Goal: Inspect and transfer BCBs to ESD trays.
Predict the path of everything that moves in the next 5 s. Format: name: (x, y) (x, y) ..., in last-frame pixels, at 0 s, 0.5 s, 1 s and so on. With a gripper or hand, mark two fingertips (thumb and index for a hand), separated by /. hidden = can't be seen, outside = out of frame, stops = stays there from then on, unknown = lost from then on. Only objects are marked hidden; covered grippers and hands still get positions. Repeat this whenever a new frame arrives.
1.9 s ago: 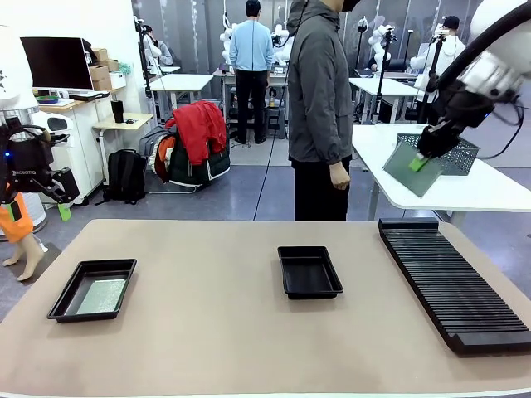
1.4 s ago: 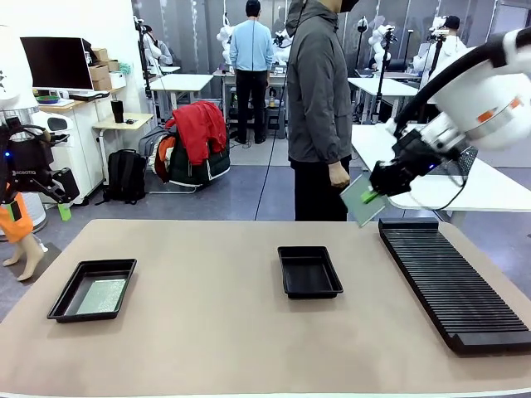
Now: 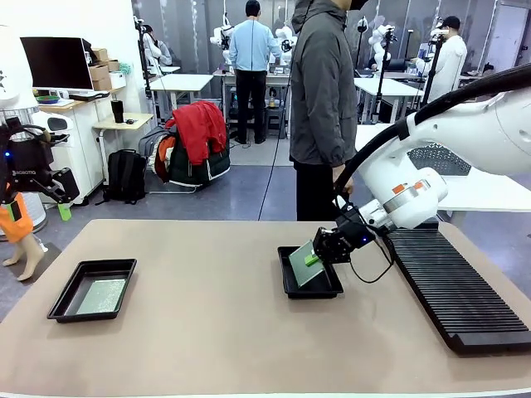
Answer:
green circuit board: (306, 264) (306, 265) (305, 265) (305, 267) (307, 270) (308, 273) stops
robot's right gripper: (307, 262)/(307, 262) (305, 266)/(305, 265) (305, 266)/(304, 265) (306, 267)/(303, 264) (315, 268)/(301, 257) (332, 264)/(307, 254) (352, 252)/(320, 246) stops

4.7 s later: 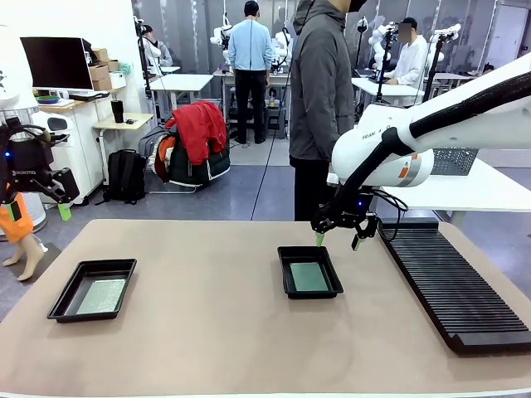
robot's left gripper: (64, 220)/(20, 219) (69, 217)/(24, 218) (119, 218)/(73, 221) (176, 231)/(129, 237) (230, 238)/(186, 246) (271, 243)/(230, 249) (293, 254)/(255, 256) (305, 262)/(269, 262) (308, 268)/(274, 267) (304, 268)/(271, 267) (304, 267)/(272, 267)
robot's right gripper: (352, 248)/(319, 243) (354, 246)/(321, 240) (381, 237)/(352, 221) (408, 244)/(383, 226) stops

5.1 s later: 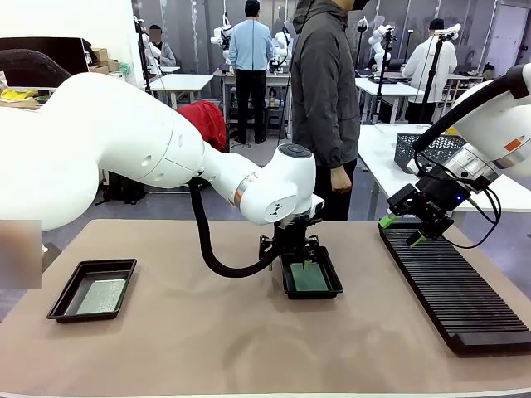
green circuit board: (309, 277) (309, 277) (309, 277) (309, 277) (307, 278) (308, 278) (305, 274) (296, 264) (270, 263) (244, 262) (219, 265)
black plastic tray: (309, 273) (309, 273) (309, 273) (309, 273) (308, 274) (309, 274) (306, 270) (295, 260) (267, 258) (239, 257) (214, 260)
human hand: (351, 185)/(346, 192) (353, 191)/(348, 197) (355, 194)/(350, 200) (356, 195)/(351, 201) (353, 196)/(348, 201) (355, 194)/(350, 200) (359, 191)/(354, 196) (362, 186)/(357, 192) (357, 184)/(352, 190) (351, 182)/(346, 189) (348, 181)/(343, 188)
robot's left gripper: (303, 268)/(273, 267) (298, 269)/(276, 269) (289, 267)/(278, 267) (283, 268)/(282, 268) (283, 268)/(282, 268) (284, 268)/(283, 268) (282, 264)/(281, 264) (271, 254)/(270, 254) (259, 247)/(258, 247) (225, 249)/(224, 249) (188, 254)/(187, 254)

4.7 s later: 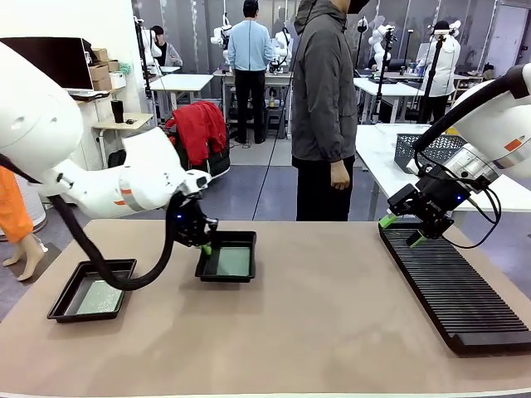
green circuit board: (234, 262) (210, 268) (188, 276) (180, 283) (178, 287) stops
black plastic tray: (228, 257) (204, 263) (182, 271) (173, 278) (170, 282) stops
human hand: (349, 182)/(344, 188) (347, 181)/(342, 188) (346, 181)/(341, 187) (348, 181)/(343, 188) (346, 182)/(341, 189) (343, 182)/(338, 189) (344, 182)/(339, 189) (344, 183)/(339, 190) (346, 187)/(341, 193) (349, 191)/(344, 197) (354, 192)/(349, 197)
robot's left gripper: (210, 251)/(209, 252) (179, 257)/(178, 257) (163, 266)/(162, 266) (154, 274)/(153, 274) (151, 278)/(150, 279) (150, 279)/(149, 280) (156, 277)/(145, 280) (162, 265)/(134, 271) (153, 254)/(117, 259) (135, 252)/(95, 252) (133, 251)/(93, 250)

